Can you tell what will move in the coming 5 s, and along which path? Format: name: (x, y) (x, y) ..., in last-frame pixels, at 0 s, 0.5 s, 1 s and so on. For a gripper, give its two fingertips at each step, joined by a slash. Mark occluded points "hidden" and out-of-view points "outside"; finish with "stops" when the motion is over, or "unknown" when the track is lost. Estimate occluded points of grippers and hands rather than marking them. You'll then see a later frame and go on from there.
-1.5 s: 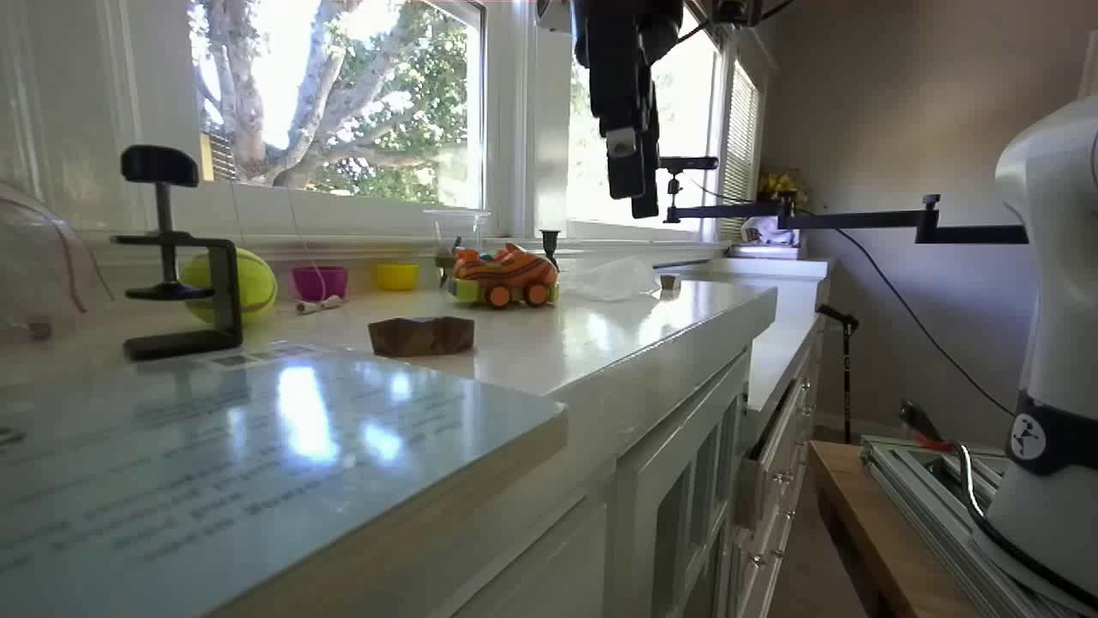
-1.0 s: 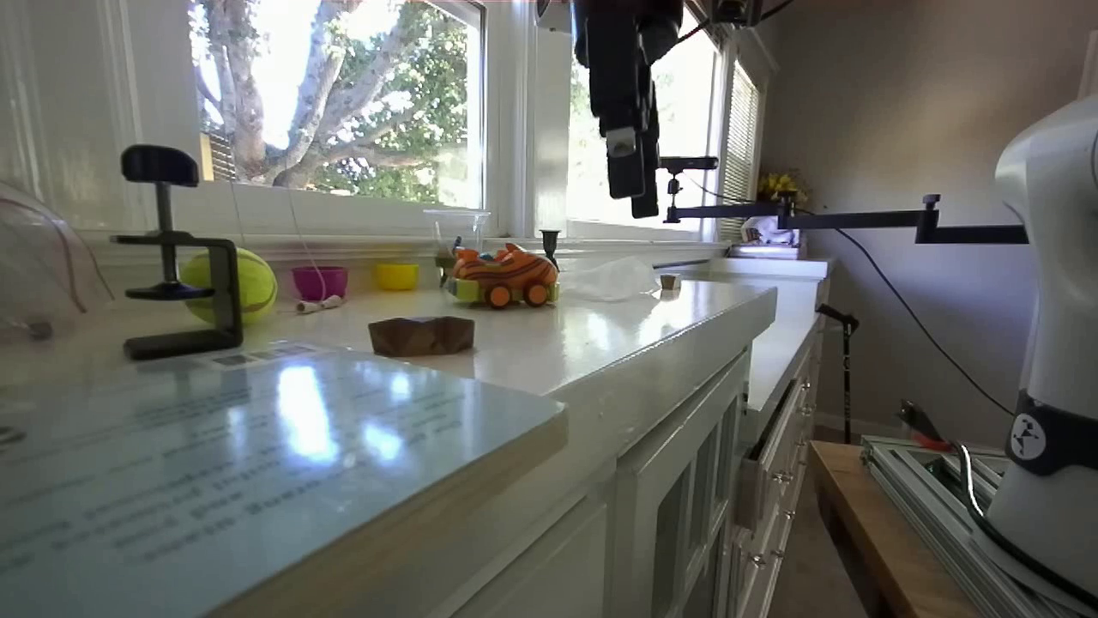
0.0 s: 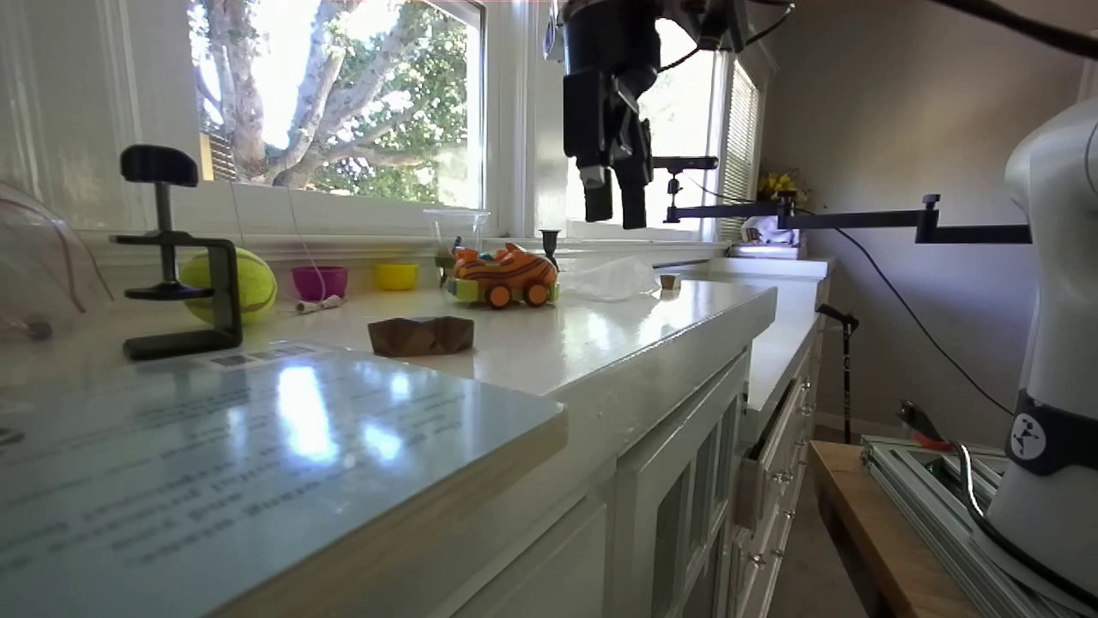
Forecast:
gripper: (635, 228)/(603, 223) (600, 237)/(548, 242) (591, 210)/(537, 217) (617, 199)/(565, 206) (613, 207)/(562, 212) (612, 210)/(561, 214) (594, 222)/(544, 225) (581, 216)/(536, 224) (587, 225)/(542, 235) (591, 232)/(547, 242) (588, 233)/(545, 244)

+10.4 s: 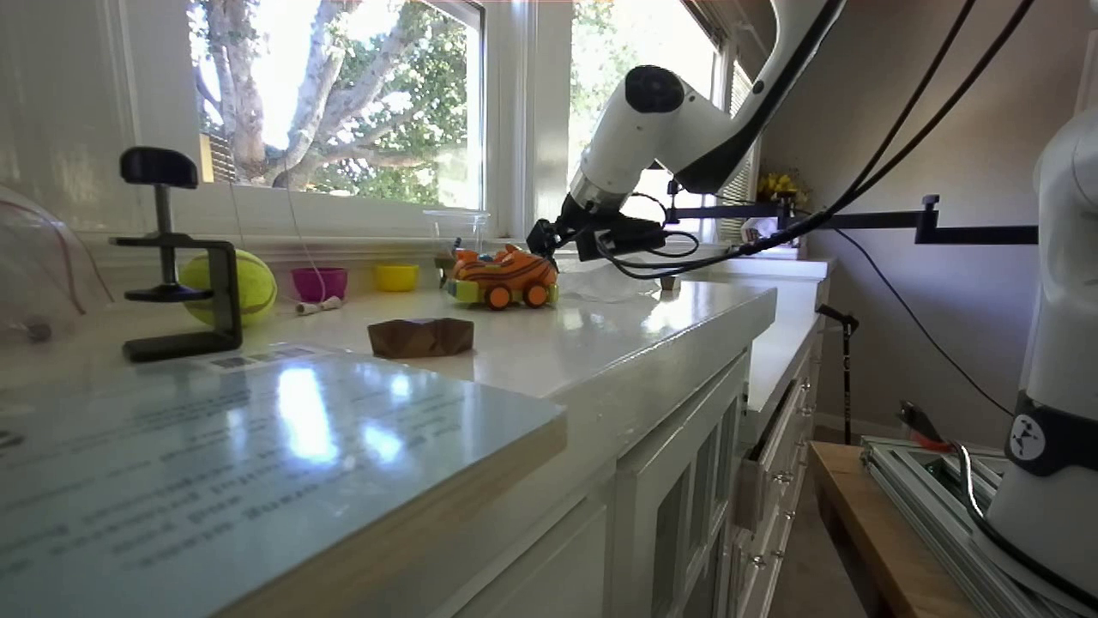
black perforated goblet-shaped stand: (549, 254) (549, 254) (550, 254) (550, 253) (545, 246) (525, 220) (510, 199) (485, 175) (434, 131) (388, 88) (389, 68)
gripper: (581, 253)/(539, 260) (573, 255)/(540, 260) (568, 256)/(543, 260) (557, 255)/(544, 257) (553, 250)/(540, 252) (532, 221)/(518, 222) (511, 195)/(497, 194) (506, 191)/(492, 191) (444, 129)/(428, 127) (391, 88)/(372, 84) (396, 58)/(378, 55)

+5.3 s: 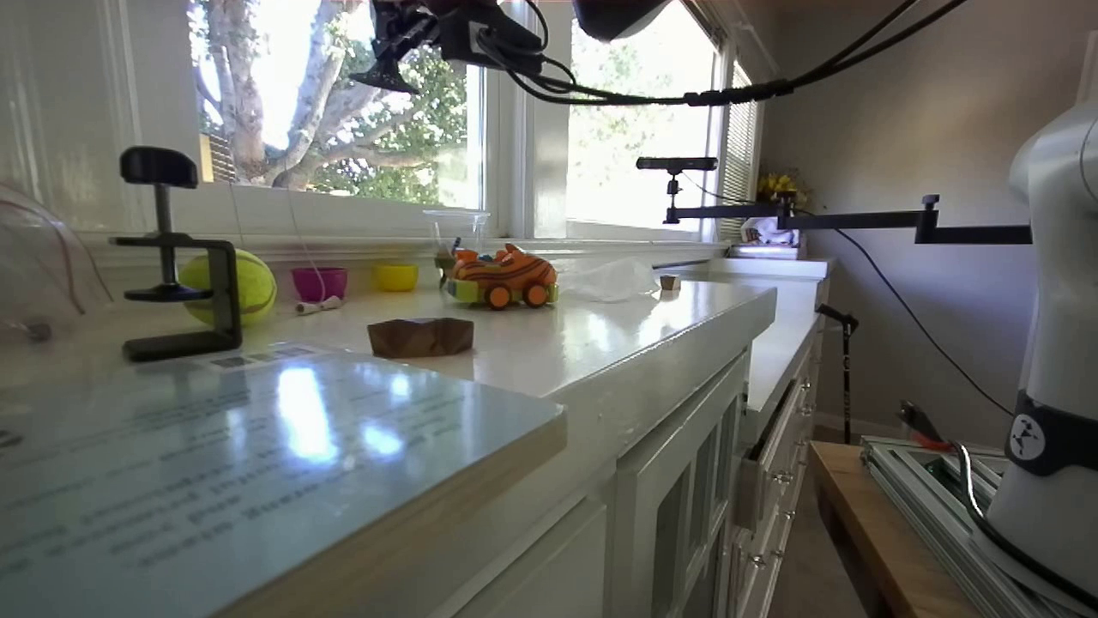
black perforated goblet-shaped stand: (389, 57) (372, 47) (362, 38) (359, 59) (303, 51) (306, 65) (319, 82) (343, 99) (343, 94) (344, 19) (351, 12)
gripper: (393, 53)/(375, 51) (367, 31)/(347, 26) (368, 31)/(348, 26) (367, 59)/(347, 54) (309, 51)/(282, 40) (299, 68)/(266, 52) (332, 89)/(300, 71) (356, 109)/(327, 87) (356, 104)/(333, 78) (361, 12)/outside (363, 11)/outside

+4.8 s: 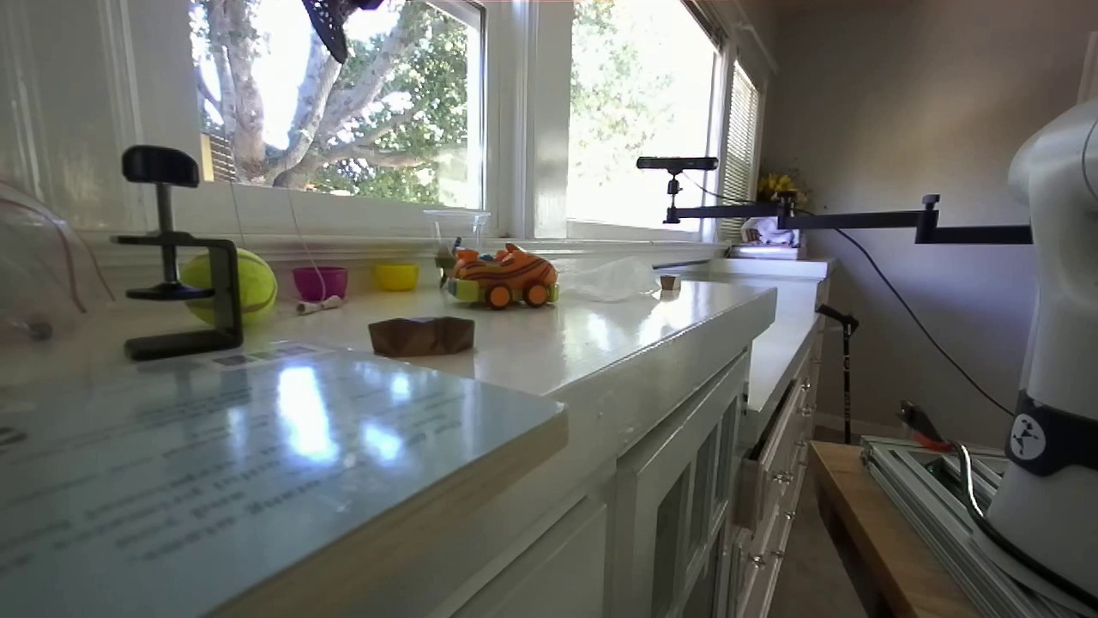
black perforated goblet-shaped stand: (348, 5) (355, 21) (357, 50) (357, 64) (348, 62) (341, 62) (335, 60) (330, 67) (337, 65) (348, 55) (359, 43)
gripper: (362, 2)/outside (363, 27)/outside (368, 61)/(354, 38) (364, 77)/(358, 60) (353, 71)/(353, 60) (346, 71)/(349, 62) (341, 67)/(346, 61) (336, 76)/(340, 67) (343, 77)/(348, 65) (338, 54)/(350, 44) (358, 50)/(374, 43)

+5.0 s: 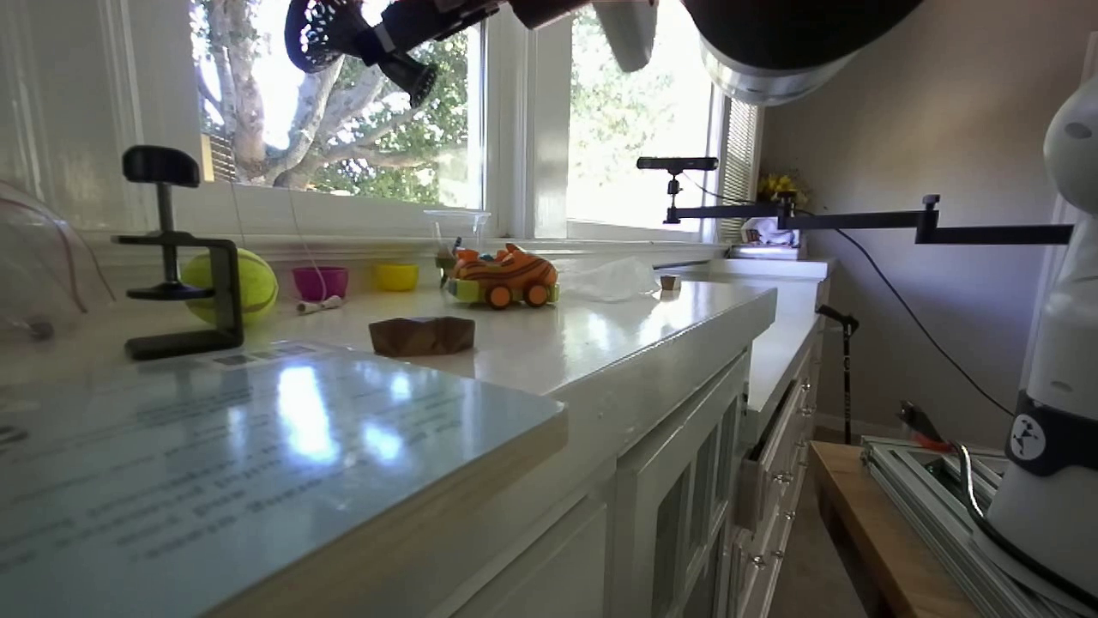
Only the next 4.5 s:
black perforated goblet-shaped stand: (359, 43) (370, 49) (366, 39) (388, 56) (406, 74) (420, 89) (411, 83) (402, 78) (390, 73) (404, 78)
gripper: (358, 50)/(374, 43) (371, 57)/(387, 50) (368, 48)/(385, 41) (384, 61)/(403, 53) (414, 99)/(434, 94) (419, 109)/(439, 103) (407, 100)/(425, 90) (406, 96)/(424, 86) (388, 90)/(408, 78) (405, 100)/(426, 86)

